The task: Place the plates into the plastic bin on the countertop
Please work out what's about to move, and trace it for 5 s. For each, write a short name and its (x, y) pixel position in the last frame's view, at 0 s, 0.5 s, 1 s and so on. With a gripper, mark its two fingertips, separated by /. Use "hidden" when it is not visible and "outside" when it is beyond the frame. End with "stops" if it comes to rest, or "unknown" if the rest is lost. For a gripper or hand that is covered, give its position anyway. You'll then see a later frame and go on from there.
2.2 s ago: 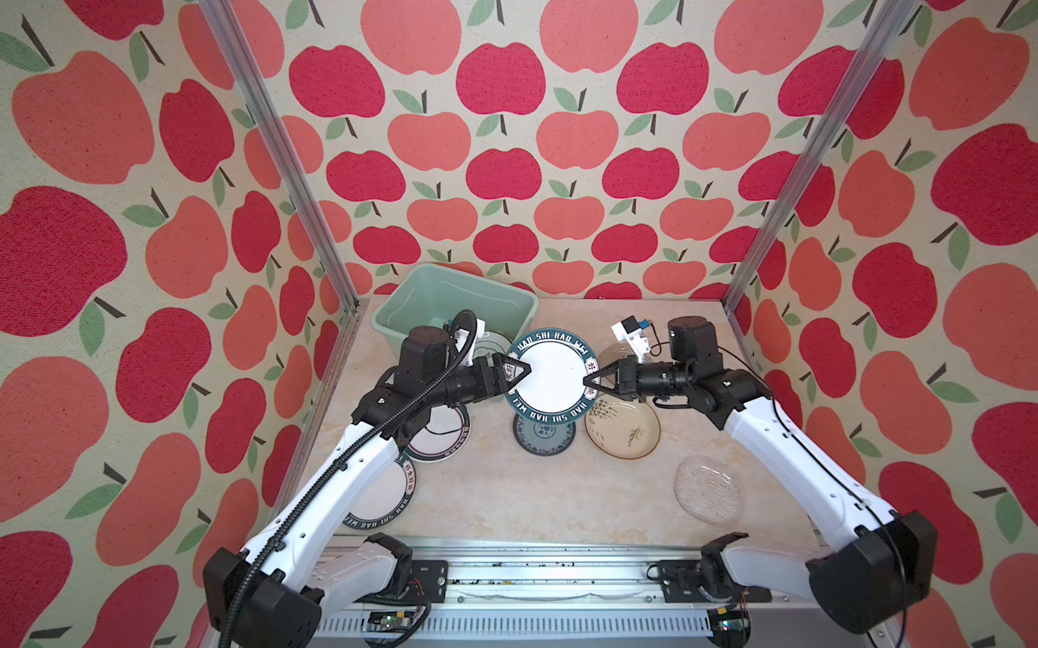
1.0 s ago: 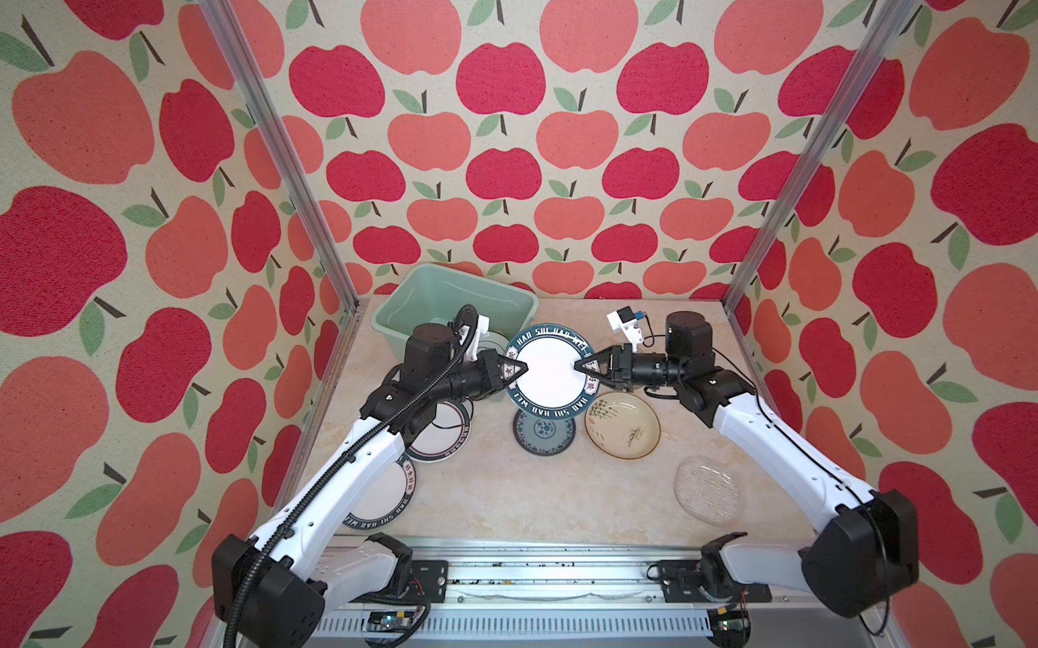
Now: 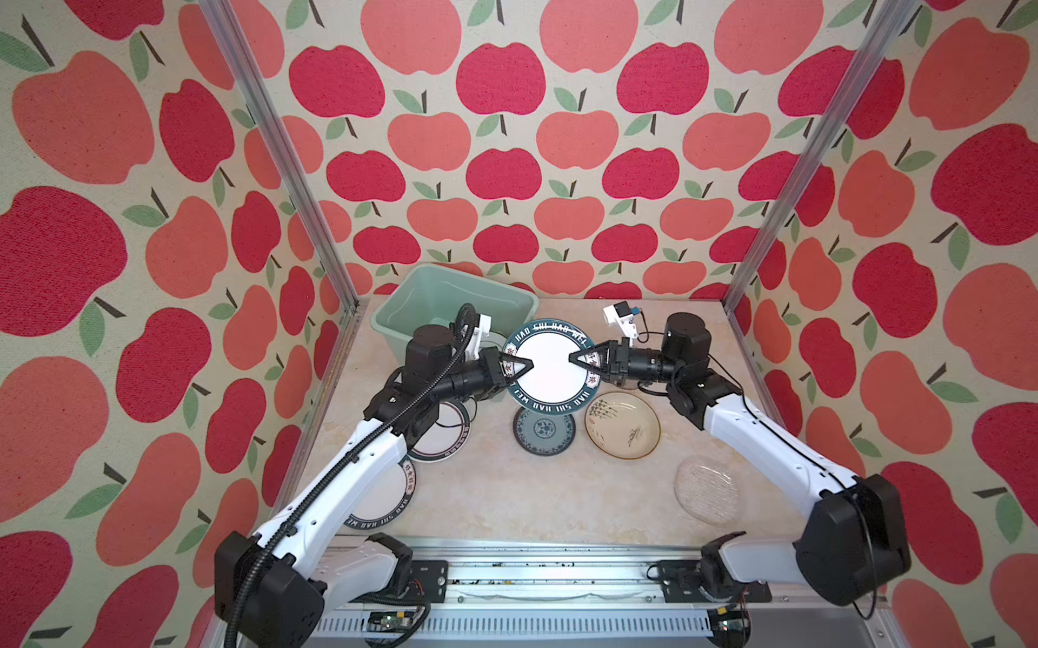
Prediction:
white plate with lettered green rim: (551, 368) (526, 346) (483, 292) (480, 296) (487, 322) (490, 329) (490, 334) (488, 339) (487, 342) stops
left gripper: (534, 363)/(532, 368) (510, 341)/(508, 346) (469, 286)/(467, 291) (471, 287)/(469, 292) (478, 311)/(475, 316) (482, 319)/(478, 322) (483, 326)/(480, 330) (487, 330)/(483, 335) stops
right gripper: (568, 356)/(571, 361) (583, 360)/(589, 370) (608, 380)/(608, 390) (608, 408)/(609, 419) (597, 421)/(597, 433) (590, 421)/(592, 434) (587, 420)/(589, 433) (584, 418)/(587, 431) (579, 416)/(582, 428) (575, 417)/(579, 429) (570, 412)/(577, 424)

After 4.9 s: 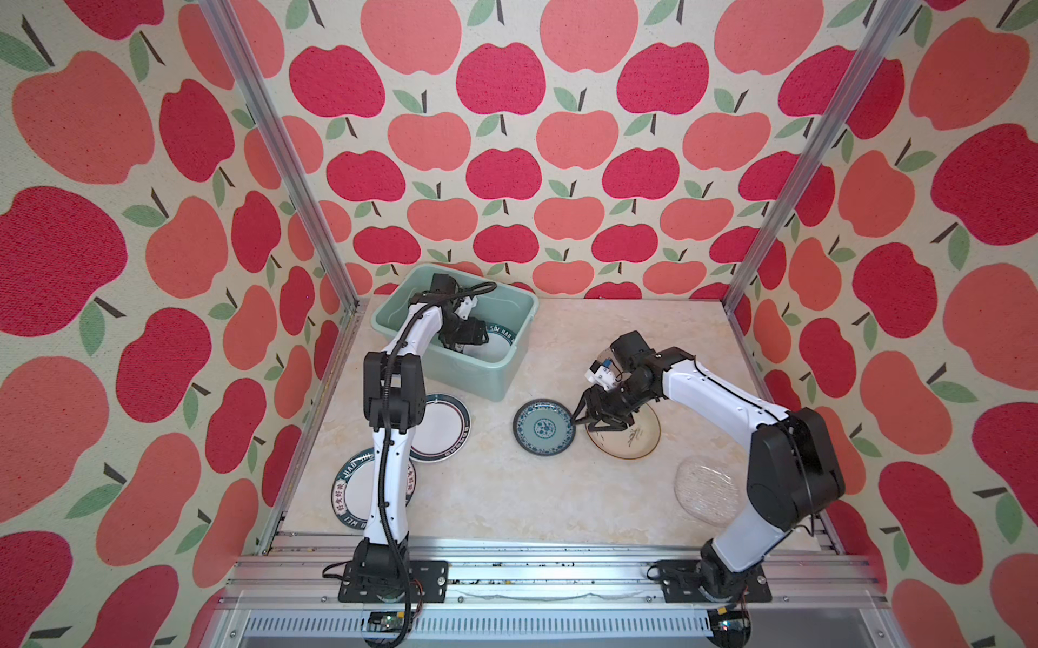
left gripper: (488, 334)/(485, 343) (488, 324)/(485, 340) (454, 334)/(453, 356) (419, 344)/(420, 371) (394, 367)/(407, 393) (393, 376)/(408, 399) stops
right gripper: (571, 415)/(577, 426) (568, 403)/(577, 415) (573, 395)/(586, 413) (578, 386)/(595, 411) (550, 408)/(568, 435) (511, 422)/(527, 446) (477, 426)/(491, 447) (457, 431)/(470, 448) (453, 434)/(465, 450) stops

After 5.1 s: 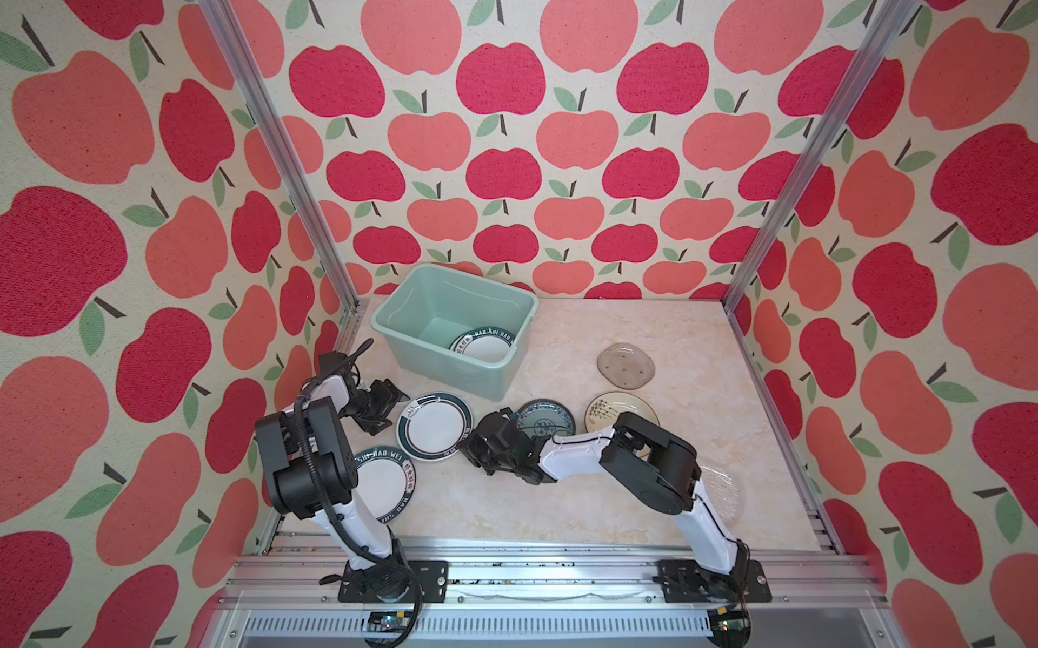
white plate with green and red rings: (435, 426) (441, 425) (444, 421) (442, 421) (438, 420) (437, 417) (439, 411) (437, 406) (446, 406) (456, 411) (495, 421)
left gripper: (391, 381)/(407, 397) (408, 397)/(407, 411) (418, 403)/(410, 414) (414, 399)/(408, 409) (416, 403)/(408, 412) (411, 399)/(405, 408) (414, 399)/(409, 408) (419, 401)/(415, 408) (426, 404)/(423, 411) (436, 411)/(433, 416) (470, 415)/(469, 420)
right gripper: (457, 441)/(462, 450) (464, 442)/(469, 449) (467, 439)/(472, 446) (464, 439)/(469, 446) (461, 438)/(466, 445) (462, 434)/(467, 441) (465, 429)/(470, 435) (467, 424)/(472, 430) (479, 420)/(484, 426) (483, 421)/(487, 428) (524, 402)/(534, 415)

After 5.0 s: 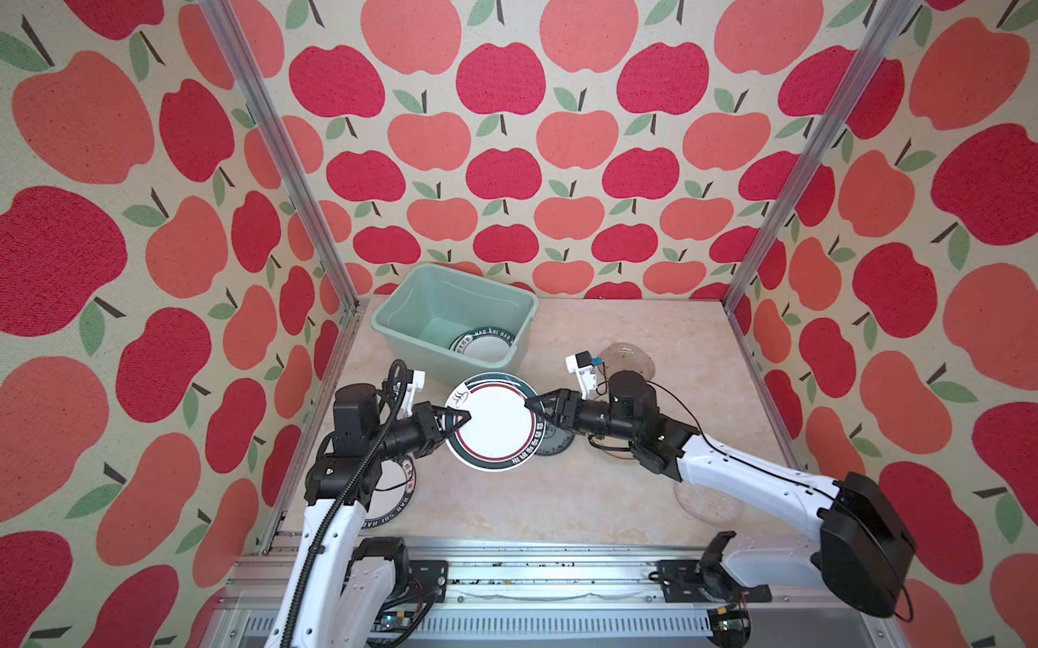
white plate with green and red rings: (495, 421) (501, 374) (494, 316) (484, 304) (485, 326) (490, 335) (488, 339) (488, 345) stops
left gripper: (470, 415)/(469, 420) (477, 366)/(475, 371) (475, 306)/(473, 311) (468, 294)/(466, 299) (475, 315)/(472, 319) (481, 326)/(478, 330) (483, 330)/(480, 334) (479, 335)/(476, 341) (477, 330)/(475, 341) (472, 309)/(472, 326) (454, 291)/(454, 310)
right gripper: (524, 402)/(534, 415) (577, 371)/(589, 387) (587, 385)/(597, 399) (583, 403)/(593, 418) stops

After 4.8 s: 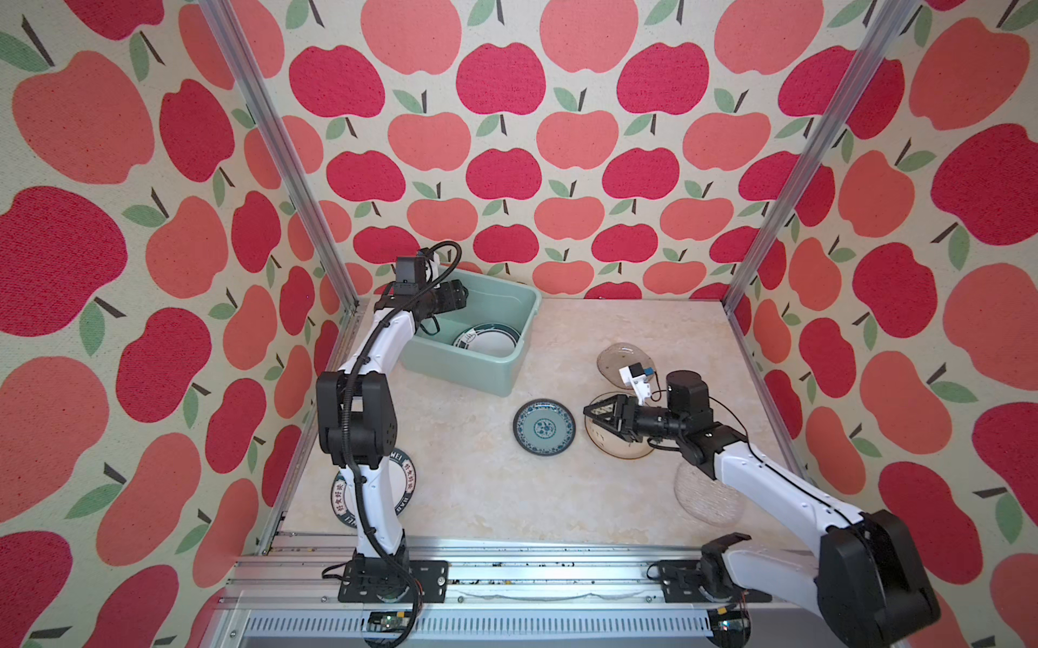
white plate with lettered green rim: (375, 488) (375, 488) (375, 488) (375, 488) (375, 488) (379, 484) (390, 480) (403, 478) (413, 477) stops
left gripper: (465, 287)/(465, 303) (430, 300)/(430, 324) (368, 390)/(389, 415) (362, 441)/(388, 460) (371, 450)/(396, 469) (375, 452)/(399, 472) (373, 446)/(398, 468) (373, 441)/(399, 465) (376, 435)/(400, 457) (377, 430)/(402, 451) (377, 426)/(403, 446)
right gripper: (584, 407)/(594, 421) (579, 384)/(599, 405) (470, 413)/(490, 431) (427, 441)/(444, 454) (406, 457)/(420, 471) (400, 465)/(413, 478) (410, 464)/(421, 477) (422, 459)/(435, 472) (434, 456)/(446, 469) (440, 458)/(449, 468) (444, 460)/(451, 468)

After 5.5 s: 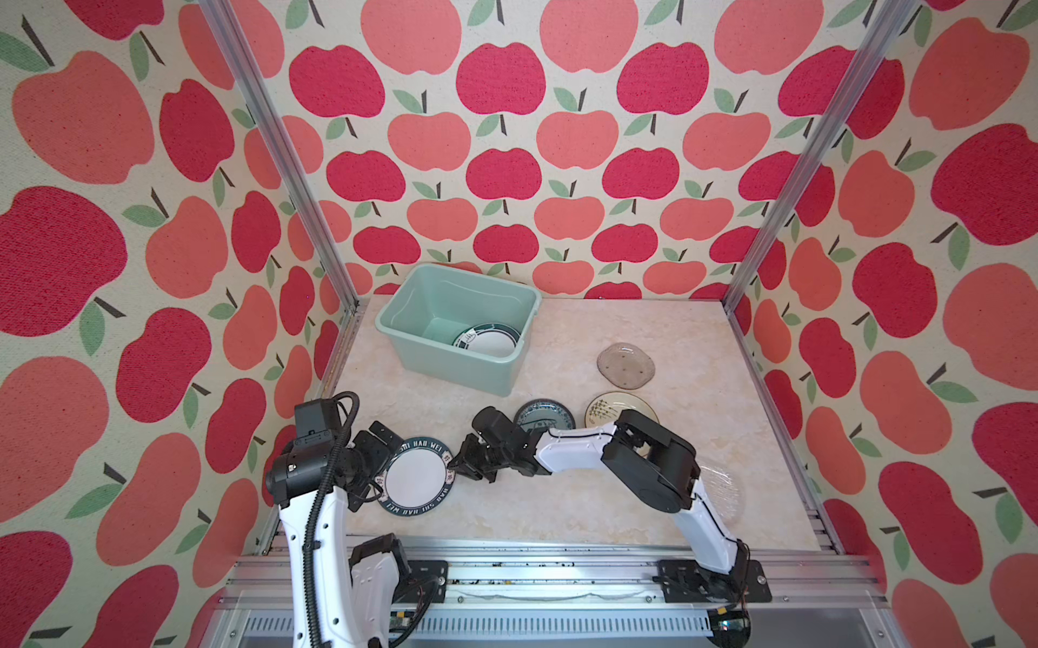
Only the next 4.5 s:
white plate with lettered green rim: (415, 476) (434, 461) (454, 445) (503, 425) (541, 415) (545, 415) (544, 409) (538, 392) (510, 336) (487, 300)
left gripper: (378, 421)/(404, 441) (390, 408)/(415, 428) (403, 395)/(426, 416) (451, 393)/(456, 413) (503, 399)/(495, 414) (523, 401)/(518, 409) (524, 404)/(520, 410) (520, 396)/(517, 401) (495, 341)/(492, 346) (474, 305)/(471, 310)
right gripper: (448, 463)/(452, 468) (468, 449)/(472, 454) (489, 435)/(492, 440) (541, 418)/(544, 423) (582, 411)/(585, 416) (585, 411)/(588, 416) (582, 406)/(586, 411) (584, 401)/(588, 407) (601, 395)/(611, 408) (610, 392)/(625, 409)

